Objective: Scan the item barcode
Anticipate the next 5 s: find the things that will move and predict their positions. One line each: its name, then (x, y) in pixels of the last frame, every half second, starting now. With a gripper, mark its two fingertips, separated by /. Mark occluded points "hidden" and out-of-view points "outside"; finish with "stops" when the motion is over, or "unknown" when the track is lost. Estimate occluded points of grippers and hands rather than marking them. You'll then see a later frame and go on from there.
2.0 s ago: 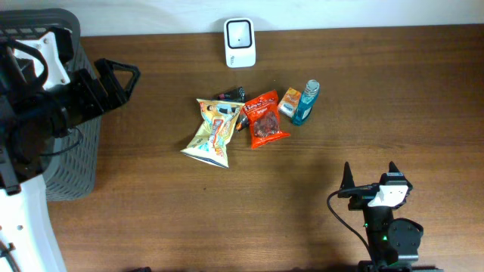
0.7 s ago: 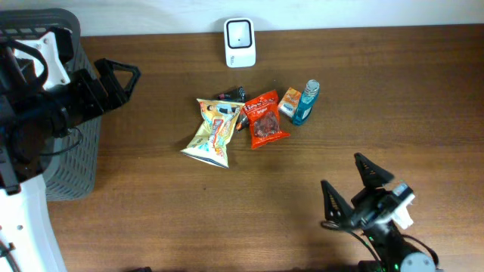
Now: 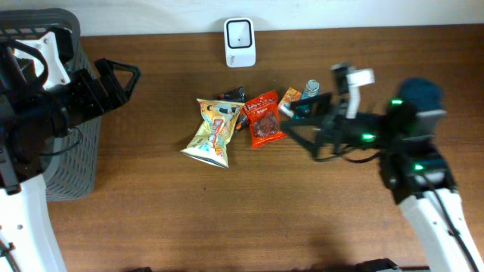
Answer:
blue mouthwash bottle: (306, 104) (306, 104) (306, 104) (306, 104) (307, 106) (309, 109) (312, 113) (310, 118) (314, 135) (318, 147) (317, 142)
robot's right gripper: (279, 127)/(288, 109) (214, 134)/(247, 131) (290, 64)/(328, 74) (302, 79)/(333, 91) (301, 88)/(324, 96) (308, 96)/(331, 103) (310, 101)/(337, 104) (311, 99)/(324, 100) (313, 123)/(336, 121) (301, 142)/(330, 128) (305, 144)/(319, 137)

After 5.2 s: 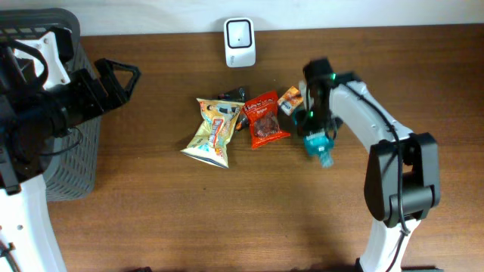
blue mouthwash bottle: (316, 139) (268, 49) (234, 50) (242, 46) (341, 38) (459, 121) (480, 146) (478, 148) (479, 147) hidden (479, 147)
robot's right gripper: (304, 134)/(320, 130) (257, 41)/(272, 44) (233, 32)/(248, 38) (247, 26)/(262, 33) (308, 18)/(323, 28) outside outside (481, 141)/outside (456, 147)/(458, 150) (414, 90)/(430, 104) (264, 98)/(282, 93)

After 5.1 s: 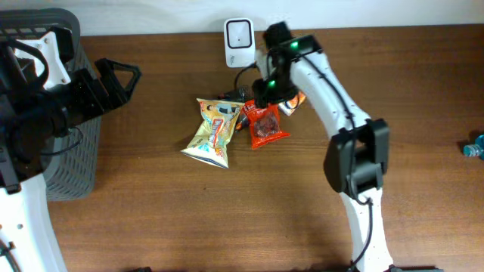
red snack bag: (265, 119) (281, 132) (283, 129) (286, 126) (286, 128) (286, 128) (283, 128) (262, 121) (281, 130) (293, 135) (296, 124)
small orange box: (291, 100) hidden (305, 99) (307, 97) hidden (307, 97) hidden (306, 97) stops
robot's right gripper: (257, 107)/(272, 102) (261, 137)/(291, 129) (260, 159)/(288, 139) (278, 147)/(285, 142) (264, 123)/(294, 110) (258, 120)/(288, 109) (278, 119)/(286, 117) (258, 104)/(258, 104) (302, 114)/(327, 118) (301, 128)/(330, 123) (310, 123)/(310, 123)

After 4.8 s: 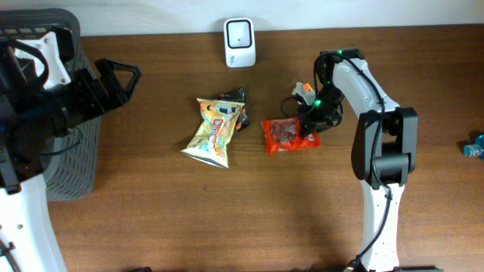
red snack bag: (291, 135) (303, 108) (274, 128) (260, 130) (254, 121) (247, 116) (249, 115) (265, 119) (275, 122) (278, 122) (281, 122)
yellow snack bag: (214, 132) (214, 132) (214, 132) (214, 132) (213, 132) (213, 133) (209, 133) (199, 134) (198, 135) (206, 137) (211, 138)
robot's left gripper: (104, 88)/(138, 71) (104, 88)/(138, 71) (104, 88)/(138, 71) (104, 88)/(138, 71) (115, 86)/(133, 77) (220, 123)/(220, 123) (234, 126)/(234, 126) (209, 128)/(209, 128) (223, 131)/(233, 129) (221, 131)/(231, 129) (245, 130)/(265, 128)
robot's right gripper: (302, 137)/(307, 136) (312, 106)/(312, 106) (293, 133)/(293, 133) (257, 127)/(257, 127) (260, 114)/(260, 114) (247, 112)/(248, 112) (235, 104)/(238, 104) (223, 110)/(238, 110) (289, 127)/(318, 126) (328, 101)/(329, 101) (341, 93)/(376, 101)

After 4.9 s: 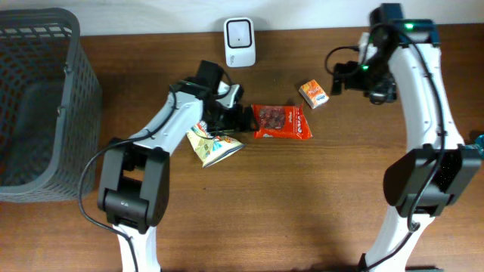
red snack bag: (281, 122) (282, 122) (243, 99) (188, 73) (208, 95) (219, 109) (221, 107) (276, 107) (314, 113) (317, 120) (317, 120)
small orange box: (314, 94) (314, 94) (314, 94) (314, 94) hidden hidden hidden (313, 84) stops
yellow snack bag: (211, 138) (209, 137) (208, 137) (213, 139) (220, 141) (225, 143) (225, 144) (226, 142) (226, 141) (226, 141) (226, 146)
small black and red packet: (229, 106) hidden hidden (231, 107) (232, 105) (232, 104) (234, 105) (259, 107) (276, 109) (277, 110) (264, 96)
robot's left gripper: (234, 132)/(258, 129) (263, 126)/(272, 124) (240, 105)/(240, 105) (179, 90)/(179, 90) (241, 119)/(262, 130) (158, 99)/(182, 95) (155, 104)/(184, 100) (154, 104)/(185, 100) (165, 103)/(181, 101) (272, 101)/(272, 101) (220, 106)/(220, 106)
robot's right gripper: (331, 94)/(367, 100) (336, 104)/(370, 112) (332, 114)/(364, 123) (329, 113)/(360, 122) (323, 112)/(353, 122) (233, 103)/(262, 108) (233, 108)/(236, 109) (305, 84)/(305, 84) (323, 133)/(343, 137) (336, 108)/(346, 111) (327, 110)/(339, 113)

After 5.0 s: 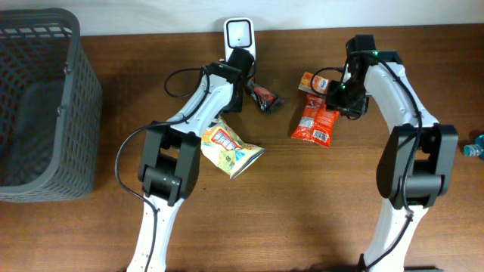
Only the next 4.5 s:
red snack bag: (317, 120) (281, 128) (290, 133) (295, 135) (285, 127) (273, 119) (298, 116) (340, 110) (315, 127) (309, 131)
yellow snack bag: (226, 146) (225, 145) (226, 147) (226, 147) (226, 148) (224, 149) (220, 151) (219, 153) (216, 153) (213, 153)
small black and red packet: (264, 96) (257, 91) (258, 92) (260, 93) (259, 92) (257, 91) stops
robot's left gripper: (220, 106)/(220, 106) (216, 108)/(230, 108) (228, 126)/(243, 126) (258, 134)/(260, 134) (238, 129)/(243, 129) (229, 127)/(238, 126) (220, 128)/(233, 125) (219, 131)/(233, 128) (212, 130)/(227, 127) (197, 132)/(219, 127)
robot's right gripper: (327, 110)/(339, 113) (287, 117)/(306, 121) (301, 121)/(318, 125) (329, 139)/(330, 139) (278, 135)/(284, 138) (285, 112)/(312, 117) (280, 117)/(282, 118) (346, 97)/(347, 97) (314, 126)/(327, 122) (297, 122)/(332, 117)

